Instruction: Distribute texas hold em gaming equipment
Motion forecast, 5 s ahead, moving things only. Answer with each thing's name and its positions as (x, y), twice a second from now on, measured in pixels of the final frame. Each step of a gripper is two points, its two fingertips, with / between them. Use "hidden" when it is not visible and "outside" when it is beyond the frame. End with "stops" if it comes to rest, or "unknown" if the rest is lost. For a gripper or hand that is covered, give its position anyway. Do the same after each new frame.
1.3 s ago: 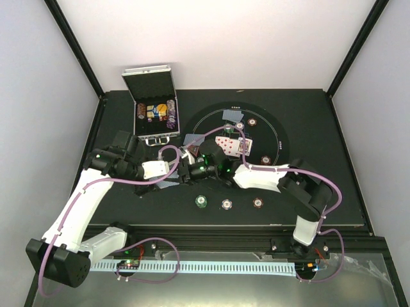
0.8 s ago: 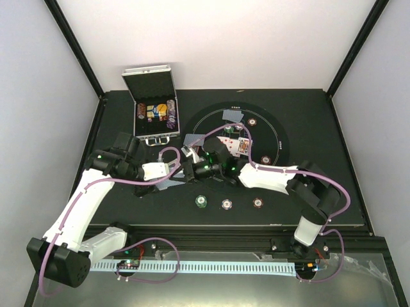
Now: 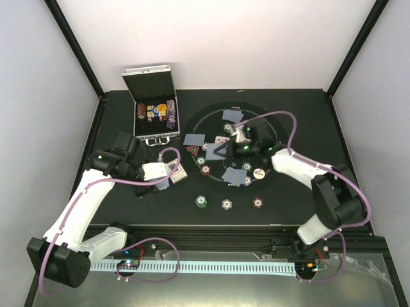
blue-backed playing card: (216, 152) (249, 137) (255, 142) stops
blue-backed playing card: (157, 184) (157, 185) (156, 185) (157, 185) (158, 184) (158, 183) (161, 182) (169, 178) (180, 170) (237, 141) (263, 137)
right gripper: (215, 150)/(215, 153) (247, 136)/(248, 138) (257, 137)/(260, 143) (236, 147)/(240, 155) (196, 164)/(198, 172) (167, 176)/(168, 183) (163, 178)/(164, 182) (170, 175)/(170, 178) (182, 169)/(182, 171) (237, 140)/(238, 143) (262, 136)/(263, 138)

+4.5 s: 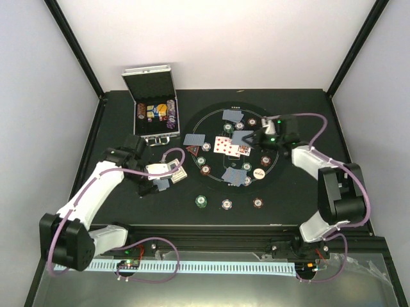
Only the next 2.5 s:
blue-backed playing card: (242, 138) (264, 137) (262, 141) stops
left gripper: (152, 177)/(158, 191) (152, 175)/(158, 188) (153, 174)/(158, 188) (151, 172)/(159, 182) (142, 159)/(157, 155) (124, 151)/(150, 163)
right gripper: (242, 138)/(243, 140) (263, 136)/(264, 138) (261, 139)/(263, 143) (273, 131)/(278, 143) (288, 136)/(296, 148) (293, 153)/(327, 164)

